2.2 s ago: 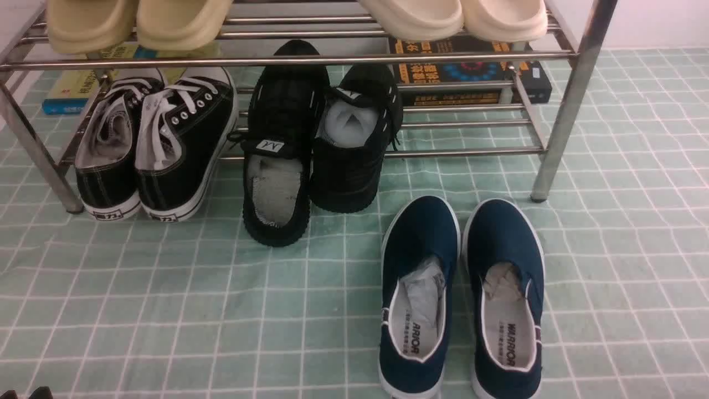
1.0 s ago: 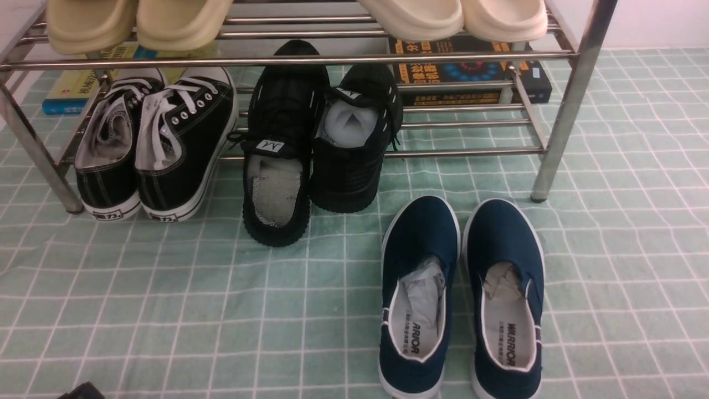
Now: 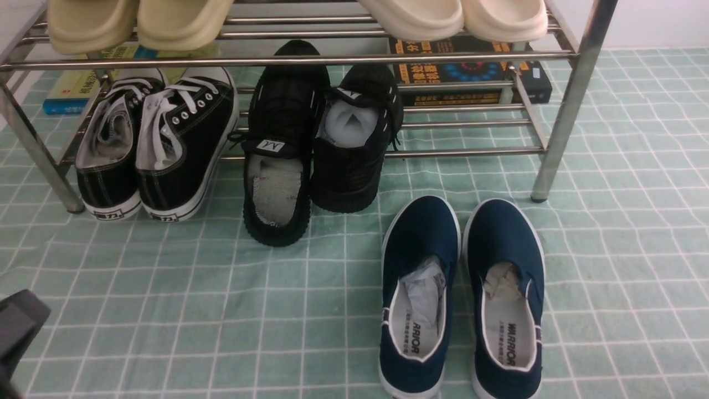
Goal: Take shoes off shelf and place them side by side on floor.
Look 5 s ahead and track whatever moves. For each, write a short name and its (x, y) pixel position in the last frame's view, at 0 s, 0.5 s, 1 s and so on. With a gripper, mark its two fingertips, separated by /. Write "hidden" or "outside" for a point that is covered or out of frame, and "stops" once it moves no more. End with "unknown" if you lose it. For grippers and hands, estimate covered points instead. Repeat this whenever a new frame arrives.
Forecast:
black knit sneaker: (284, 144) (284, 144) (284, 144) (283, 147) (283, 149) (268, 175) (250, 207) (238, 272) (238, 294) (235, 303) (230, 305)
robot's left gripper: (28, 313)/(28, 313) (118, 238)/(129, 233) (229, 181)/(252, 176) (239, 163)/(262, 162) (253, 175)/(260, 175) (242, 171)/(244, 170) (208, 199)/(211, 199) (199, 283)/(202, 282) (208, 308)/(210, 307) (205, 318)/(209, 316) (175, 279)/(204, 274)

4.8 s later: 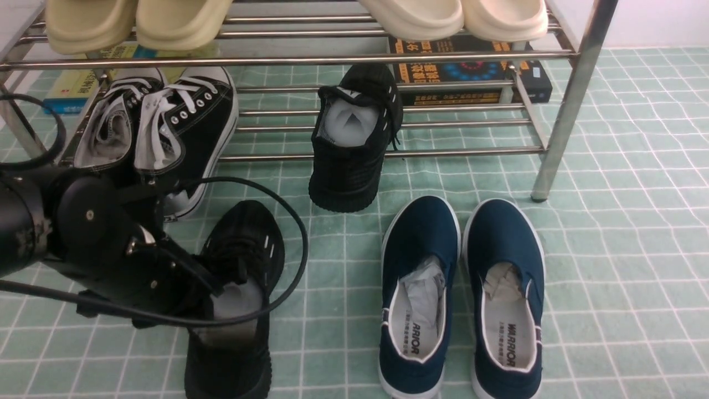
black knit sneaker: (354, 137) (354, 137) (354, 137) (354, 137) (354, 137) (354, 137) (354, 140) (352, 145) (351, 150) (352, 180) (353, 210)
robot's left gripper: (197, 318)/(212, 314) (137, 240)/(165, 236) (57, 274)/(58, 274) outside (36, 279)/(38, 278) (35, 292)/(40, 291) (35, 293)/(43, 290) (27, 287)/(38, 283) (5, 296)/(20, 291) (3, 299)/(20, 293) (2, 291)/(22, 283)
robot's right gripper: outside outside outside outside (545, 240)/(545, 240) (354, 202)/(371, 195) (282, 138)/(329, 121) (292, 152)/(332, 140) (313, 157)/(315, 156) (247, 163)/(249, 162) (318, 253)/(320, 252)

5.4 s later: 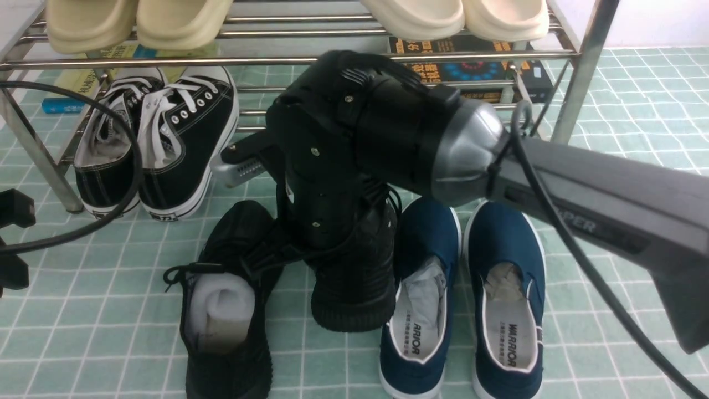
black knit sneaker: (353, 234) (327, 243) (330, 277) (332, 285) stops
robot's left gripper: (0, 284)/(22, 276) outside/(24, 276) outside/(25, 280) outside/(26, 281) outside/(13, 287) outside/(12, 287) outside/(10, 299) outside/(8, 301) outside/(8, 301) outside outside
robot's right gripper: (312, 262)/(314, 260) (281, 265)/(284, 263) (290, 290)/(300, 286) (231, 229)/(279, 205) (426, 178)/(429, 176) (671, 228)/(671, 228) (679, 260)/(680, 259) (632, 323)/(633, 321) (632, 328)/(633, 325) (630, 333)/(631, 330) (630, 334)/(632, 329)

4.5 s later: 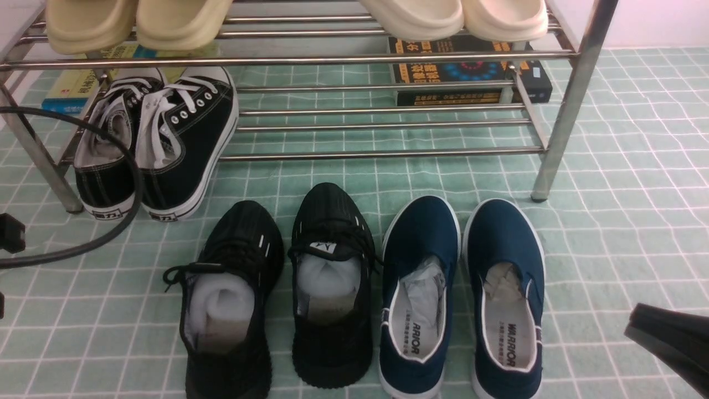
robot's left gripper: outside outside outside outside outside/(1, 283) outside/(4, 275) outside/(3, 286) outside/(4, 286) outside/(4, 293) outside (35, 361)/(35, 362)
robot's right gripper: (630, 333)/(631, 330) (630, 334)/(632, 329) (629, 333)/(631, 330) outside outside outside outside outside outside outside outside

